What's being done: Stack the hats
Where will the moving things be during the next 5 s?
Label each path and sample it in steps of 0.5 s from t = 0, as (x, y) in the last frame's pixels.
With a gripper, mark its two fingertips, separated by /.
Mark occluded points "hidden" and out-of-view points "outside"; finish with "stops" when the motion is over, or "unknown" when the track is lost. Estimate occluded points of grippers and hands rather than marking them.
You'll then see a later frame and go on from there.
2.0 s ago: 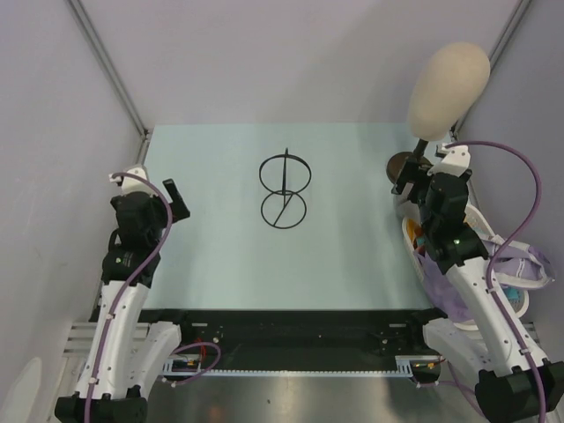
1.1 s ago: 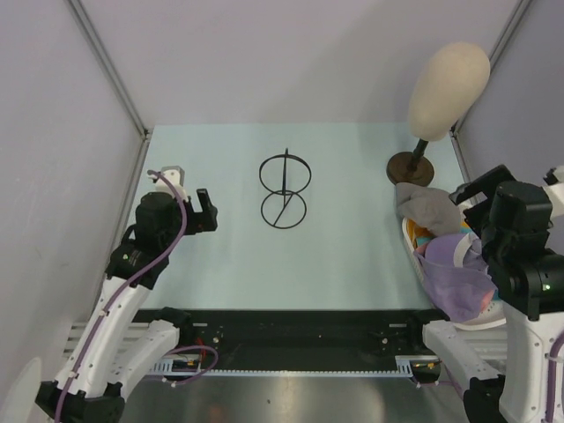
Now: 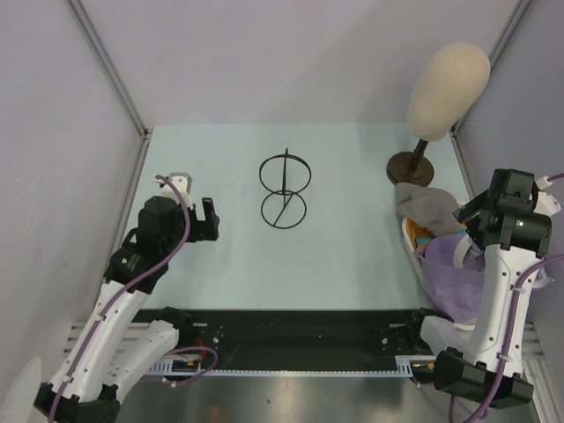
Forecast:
grey bucket hat: (426, 208) (426, 208) (426, 208) (438, 187) (358, 161) (296, 173) (287, 178) (289, 177) (290, 175) (293, 175) (294, 165)
robot's left gripper: (184, 217)/(217, 218) (185, 213)/(218, 214) (182, 206)/(216, 205) (183, 205)/(216, 204) (206, 170)/(237, 174) (192, 171)/(221, 164) (232, 196)/(249, 187) (238, 181)/(253, 175) (250, 175)/(257, 174) (261, 184)/(265, 184) (259, 167)/(259, 167)
robot's right gripper: (466, 223)/(491, 254) (437, 212)/(467, 227) (424, 214)/(438, 220) (449, 180)/(449, 180) (386, 147)/(386, 147) (286, 170)/(286, 170) (314, 174)/(314, 174) (316, 170)/(316, 170) (316, 170)/(316, 170) (316, 168)/(316, 168) (324, 160)/(328, 160)

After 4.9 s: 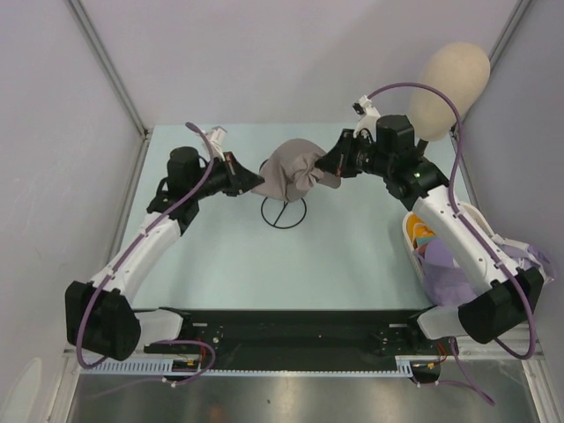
grey bucket hat: (296, 170) (287, 151) (299, 154) (311, 157) (311, 162) (292, 170) (277, 178) (274, 186) (277, 187) stops
robot's left gripper: (264, 179)/(264, 179) (252, 144)/(252, 144) (280, 125)/(280, 125) (300, 124)/(300, 124) (309, 134)/(309, 134) (259, 145)/(259, 145) (238, 172)/(238, 172) (237, 189)/(237, 189) (240, 195)/(240, 195) (214, 198)/(236, 186) (203, 199)/(228, 187)
robot's right gripper: (318, 163)/(318, 163) (331, 161)/(357, 161) (339, 160)/(363, 160) (334, 160)/(359, 164) (345, 157)/(372, 163) (346, 159)/(373, 164) (347, 159)/(374, 164) (350, 162)/(378, 168) (380, 176)/(410, 189) (460, 207)/(484, 240) (455, 247)/(474, 278)

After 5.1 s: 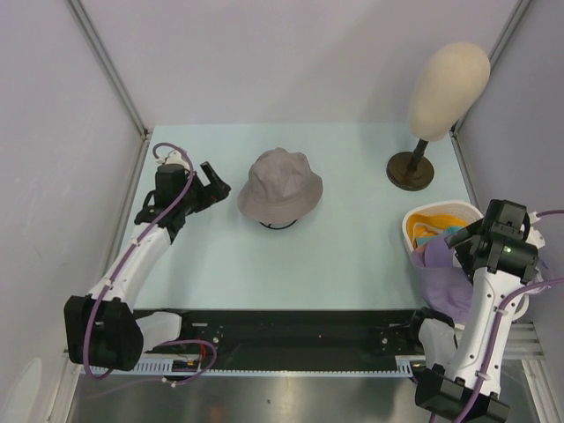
purple bucket hat: (449, 288) (449, 285) (448, 267) (450, 252) (440, 236) (429, 219) (398, 198) (360, 176) (340, 164) (335, 161) (324, 166)
purple LA baseball cap: (487, 260) (487, 260) hidden hidden hidden (472, 251) stops
robot's left gripper: (203, 199)/(228, 187) (204, 199)/(228, 187) (206, 199)/(231, 187) (208, 199)/(232, 188) (207, 197)/(232, 186) (211, 168)/(239, 163) (249, 149)/(274, 161) (288, 159)/(306, 177) (299, 158)/(320, 174) (314, 156)/(323, 163) (316, 163)/(316, 163)
robot's right gripper: (453, 249)/(472, 278) (451, 245)/(466, 271) (446, 264)/(446, 264) (462, 225)/(462, 225) (469, 207)/(469, 207) (445, 192)/(445, 192) (370, 162)/(370, 162) (344, 143)/(344, 143) (329, 142)/(329, 142) (322, 143)/(322, 143) (316, 144)/(316, 144)

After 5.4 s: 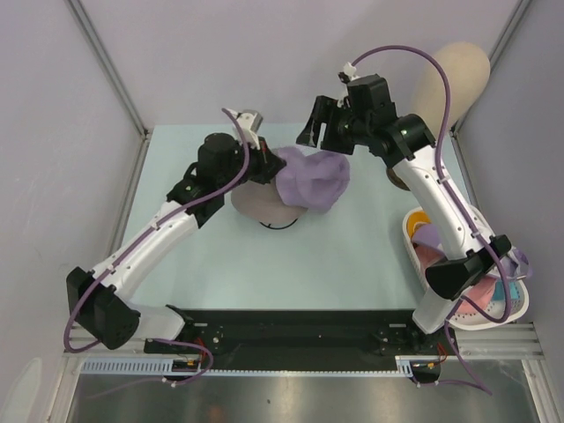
purple bucket hat: (312, 178) (284, 180) (274, 180) (268, 181) (267, 181) (266, 181) (265, 180) (265, 182) (264, 187) stops
black wire hat stand: (279, 191) (276, 191) (272, 190) (268, 189) (267, 189) (267, 189) (266, 189) (266, 190) (265, 192) stops
robot's left gripper: (284, 161)/(284, 161) (246, 156)/(246, 156) (233, 153)/(233, 153) (229, 162)/(229, 162) (232, 161)/(232, 161) (231, 159)/(231, 159) (231, 162)/(231, 162) (232, 170)/(232, 170) (230, 184)/(230, 184) (226, 191)/(229, 189) (170, 175)/(193, 159)
robot's right gripper: (299, 140)/(321, 145) (311, 151)/(333, 157) (320, 164)/(339, 169) (307, 161)/(321, 165) (294, 156)/(302, 159) (294, 157)/(294, 157) (292, 162)/(292, 162) (296, 166)/(296, 166) (299, 180)/(299, 180) (298, 184)/(299, 184) (321, 175)/(342, 180)

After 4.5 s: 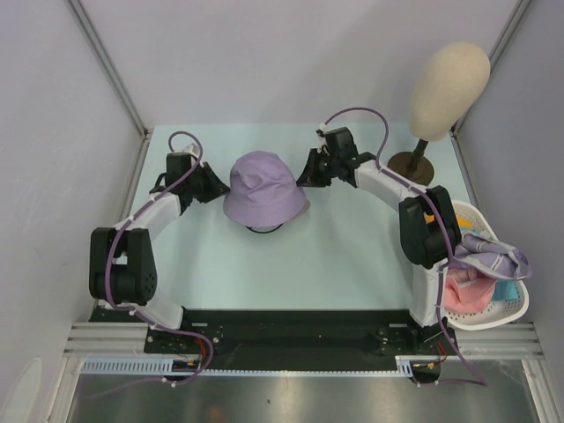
purple LA baseball cap: (472, 251) (472, 251) (472, 251) (472, 251) (471, 243) (460, 218) (427, 192) (399, 175) (392, 167) (389, 170) (389, 176)
pink hat: (457, 278) (457, 278) (457, 278) (457, 278) (457, 276) (456, 270) (455, 264) stops
robot's left gripper: (223, 192)/(228, 189) (170, 173)/(192, 157) (214, 153)/(244, 151) (227, 157)/(258, 158) (225, 157)/(256, 158) (256, 158)/(286, 169) (315, 171)/(337, 194) (346, 197)/(360, 228) (352, 195)/(370, 225) (362, 210)/(362, 210) (359, 211)/(359, 211)
robot's right gripper: (299, 184)/(300, 184) (324, 175)/(346, 180) (416, 203)/(441, 222) (431, 230)/(446, 256) (431, 237)/(437, 256) (432, 243)/(432, 243) (413, 220)/(413, 220) (386, 209)/(386, 209) (374, 206)/(374, 206) (369, 202)/(369, 202) (363, 199)/(368, 204)

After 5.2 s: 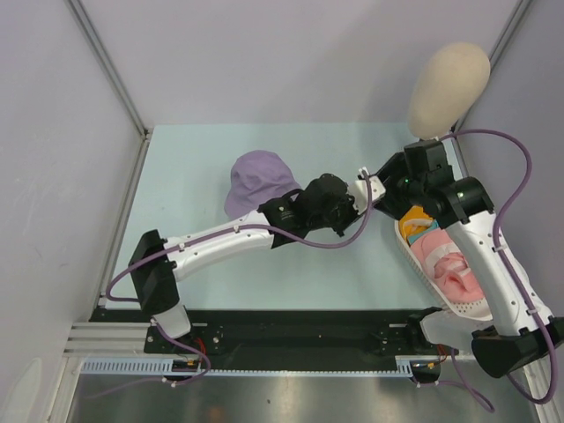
purple LA baseball cap: hidden (368, 143) (354, 146) (345, 150) (344, 152) (340, 150) (398, 62) (521, 16) (481, 49) (459, 69) (449, 77)
robot's left gripper: (359, 214)/(359, 214) (346, 193)/(346, 193) (340, 165)/(340, 165) (334, 164)/(334, 164) (332, 166)/(332, 166) (327, 170)/(333, 156) (280, 150)/(300, 135) (237, 161)/(267, 155) (224, 174)/(253, 167) (216, 179)/(246, 171) (216, 184)/(246, 176)
robot's right gripper: (361, 187)/(377, 204) (400, 165)/(416, 185) (326, 186)/(352, 187) (328, 181)/(357, 176) (330, 184)/(351, 177) (349, 183)/(349, 183) (419, 102)/(419, 102) (512, 28)/(513, 28) (488, 61)/(488, 61) (458, 86)/(458, 85) (446, 99)/(446, 99)

